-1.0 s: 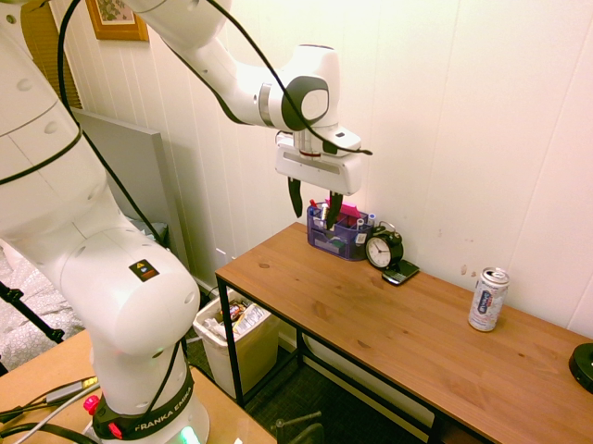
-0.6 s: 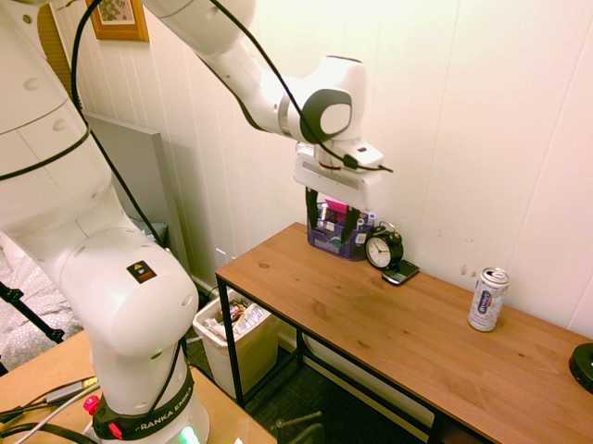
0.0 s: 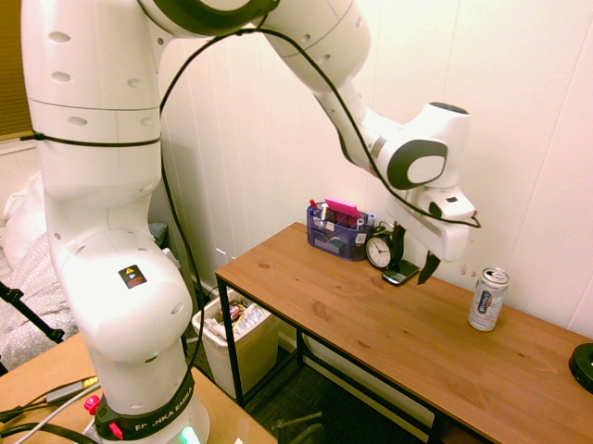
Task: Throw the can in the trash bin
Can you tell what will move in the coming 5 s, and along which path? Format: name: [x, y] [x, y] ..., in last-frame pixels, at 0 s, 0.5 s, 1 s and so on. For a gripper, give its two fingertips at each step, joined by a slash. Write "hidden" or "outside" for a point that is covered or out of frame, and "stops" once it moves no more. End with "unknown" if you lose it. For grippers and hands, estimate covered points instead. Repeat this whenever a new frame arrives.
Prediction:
white and silver drink can: [488, 300] [488, 300] [488, 300] [488, 300] [485, 298] [469, 291] [363, 230] [256, 177] [226, 171] hidden hidden
gripper: [429, 283]/[407, 261] [482, 275]/[461, 255] [483, 305]/[464, 284] [496, 313]/[479, 292] [489, 304]/[480, 293] [474, 300]/[466, 289] [377, 248]/[368, 239] [241, 156]/[230, 153] [223, 180]/[213, 178] [216, 188]/[206, 186] [220, 185]/[203, 181]

